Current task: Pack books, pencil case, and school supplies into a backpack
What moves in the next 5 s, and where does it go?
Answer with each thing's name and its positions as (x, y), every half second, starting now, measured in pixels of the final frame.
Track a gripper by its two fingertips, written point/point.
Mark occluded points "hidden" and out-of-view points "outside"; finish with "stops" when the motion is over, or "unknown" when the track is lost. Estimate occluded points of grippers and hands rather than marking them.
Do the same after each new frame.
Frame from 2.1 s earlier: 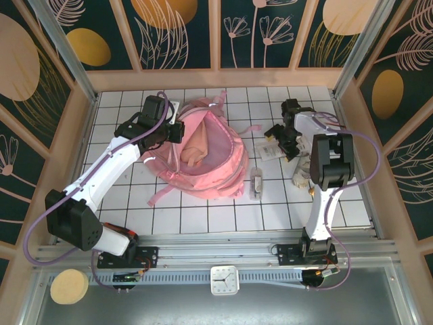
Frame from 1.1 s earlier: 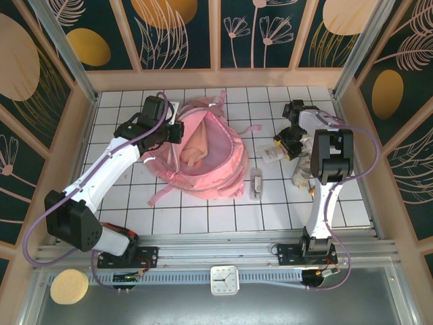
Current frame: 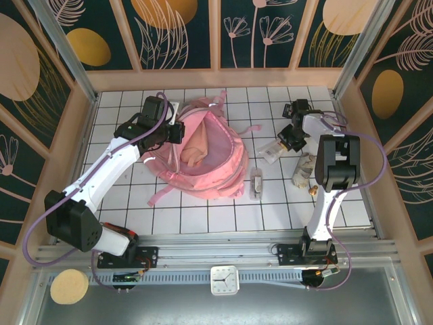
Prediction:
clear plastic stationery packet: (283, 144) (269, 130) (224, 129) (199, 136) (196, 140) (196, 141) (195, 142) (193, 144) hidden hidden hidden
robot's left gripper: (179, 129)/(180, 129) (180, 129)/(181, 130) (183, 130)/(184, 130) (184, 130)/(185, 130) (183, 130)/(184, 130) (183, 131)/(184, 131) (184, 132)/(185, 132) (187, 133)/(188, 133) (176, 137)/(189, 137) (165, 179)/(176, 170) (160, 177)/(166, 166)
robot's right gripper: (285, 147)/(285, 147) (283, 126)/(283, 126) (229, 130)/(229, 130) (203, 140)/(203, 141) (195, 143)/(207, 148) (221, 108)/(229, 114) (206, 123)/(208, 124) (199, 128)/(211, 132) (215, 149)/(230, 154) (205, 159)/(220, 164) (204, 157)/(219, 161)

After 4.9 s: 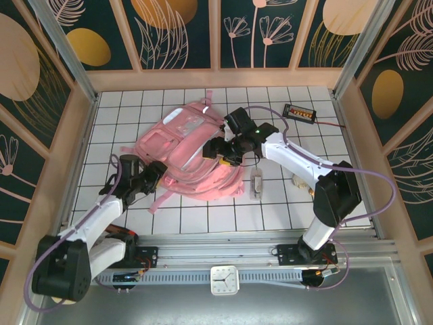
robot's left gripper: (160, 178)/(165, 168) (161, 169)/(166, 160) (162, 173)/(167, 163) (166, 163)/(167, 163) (173, 141)/(173, 141) stops
robot's right gripper: (204, 157)/(219, 161) (203, 155)/(218, 159) (199, 145)/(214, 149) (200, 145)/(214, 148) (176, 171)/(194, 173) (184, 169)/(198, 171) (188, 166)/(199, 167) (192, 164)/(199, 165) (189, 164)/(199, 169) (184, 165)/(194, 170) (187, 161)/(197, 166)

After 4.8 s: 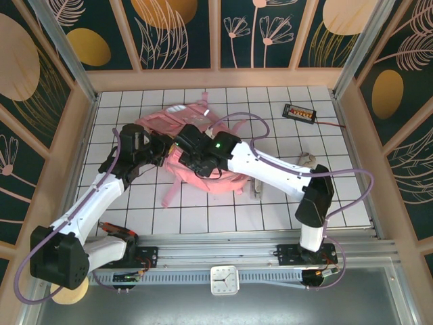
pink backpack: (195, 146) (193, 146) (193, 146) (192, 146) (192, 148) (191, 151) (186, 154) (180, 155) (176, 156) (162, 156) (152, 156)
robot's left gripper: (173, 141)/(173, 141) (172, 141)/(172, 141) (172, 140)/(172, 140) (172, 141)/(172, 140) (173, 146)/(174, 145) (166, 150)/(168, 146) (168, 164)/(177, 147) (177, 182)/(181, 159) (181, 170)/(181, 169) (161, 170)/(161, 169) (150, 167)/(150, 166)
robot's right gripper: (186, 160)/(196, 165) (187, 163)/(195, 166) (188, 160)/(195, 161) (191, 161)/(192, 161) (216, 170)/(217, 170) (222, 164)/(222, 164) (201, 167)/(202, 167) (193, 167)/(194, 167) (188, 175)/(188, 175) (206, 165)/(206, 165) (197, 163)/(210, 160)

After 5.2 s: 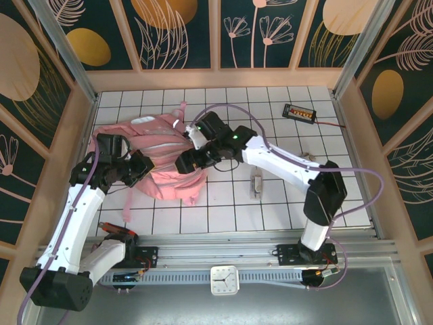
pink backpack: (151, 156) (151, 156) (151, 156) (158, 157) (170, 153) (173, 152) stops
robot's left gripper: (150, 167)/(151, 167) (151, 167)/(152, 167) (151, 168)/(152, 168) (151, 171)/(151, 170) (146, 160)/(163, 147) (150, 180)/(164, 162) (141, 146)/(167, 149) (146, 150)/(171, 156) (147, 150)/(171, 156) (148, 152)/(172, 158) (165, 160)/(185, 175)
robot's right gripper: (179, 169)/(192, 164) (178, 171)/(188, 166) (184, 170)/(184, 170) (208, 158)/(208, 158) (199, 173)/(199, 172) (215, 155)/(227, 153) (208, 153)/(216, 148) (206, 161)/(213, 156) (208, 166)/(214, 162) (210, 165)/(212, 164) (211, 161)/(211, 161)

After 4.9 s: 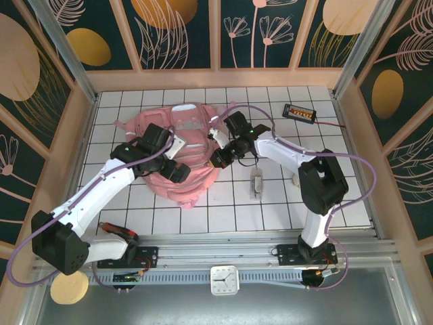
pink backpack: (174, 152) (174, 152) (174, 153) (173, 159) (172, 161) (171, 163) (170, 163) (170, 163) (169, 167) stops
robot's left gripper: (162, 157)/(183, 171) (169, 159)/(182, 174) (175, 165)/(175, 165) (169, 169)/(169, 170) (166, 175)/(167, 175) (167, 176)/(167, 176) (166, 176)/(167, 176) (166, 176)/(166, 176) (161, 179)/(161, 179) (157, 181)/(157, 182) (157, 181)/(157, 181)
robot's right gripper: (211, 164)/(211, 164) (210, 161)/(210, 160) (210, 159)/(210, 159) (215, 130)/(216, 130) (210, 138)/(219, 132) (215, 161)/(219, 149) (207, 159)/(210, 146) (207, 152)/(207, 151) (209, 144)/(210, 138) (205, 167)/(206, 156) (203, 172)/(203, 163)

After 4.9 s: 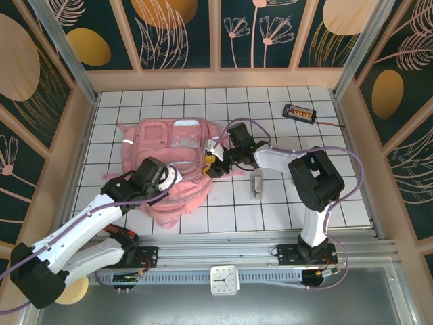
pink backpack: (167, 169) (167, 169) (164, 169) (160, 169) (159, 170) (159, 170) (158, 170) (158, 170) (154, 171) stops
robot's left gripper: (157, 181)/(157, 182) (156, 180)/(156, 180) (154, 179)/(155, 179) (150, 178)/(155, 184) (142, 155)/(162, 168) (139, 154)/(164, 145) (128, 189)/(146, 170) (126, 189)/(145, 171) stops
robot's right gripper: (203, 172)/(204, 162) (201, 169)/(201, 168) (207, 151)/(207, 151) (201, 145)/(202, 140) (208, 135)/(216, 118) (208, 134)/(218, 117) (197, 165)/(197, 145) (189, 162)/(187, 146) (184, 173)/(182, 160) (183, 174)/(182, 166) (185, 179)/(183, 168)

